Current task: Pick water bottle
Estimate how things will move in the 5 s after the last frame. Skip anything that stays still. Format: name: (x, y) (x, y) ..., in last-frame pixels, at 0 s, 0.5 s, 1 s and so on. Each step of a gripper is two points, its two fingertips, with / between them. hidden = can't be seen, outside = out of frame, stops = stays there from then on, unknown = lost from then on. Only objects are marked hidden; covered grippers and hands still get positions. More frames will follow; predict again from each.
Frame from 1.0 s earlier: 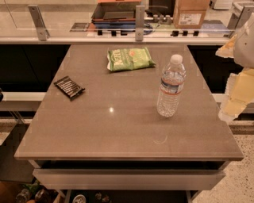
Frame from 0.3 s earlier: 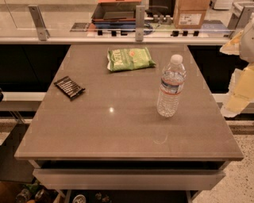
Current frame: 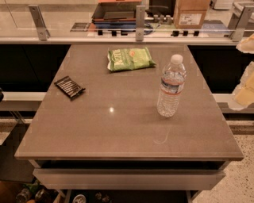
robot gripper: (237, 47)/(231, 106) (250, 43)/(236, 97) (252, 39)/(230, 87) (241, 56)/(217, 100) (228, 85)/(205, 130) (223, 84)/(205, 129) (218, 82)/(204, 129) (213, 81)/(202, 128) (208, 80)/(195, 128) (201, 77)/(186, 124) (196, 77)/(178, 120)

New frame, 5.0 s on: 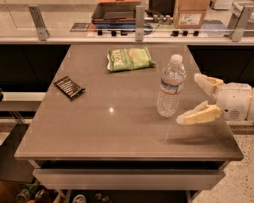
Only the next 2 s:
robot gripper: (196, 77)/(178, 120) (189, 77)/(170, 117) (180, 77)/(162, 115) (173, 79)/(158, 108) (165, 82)/(154, 101)

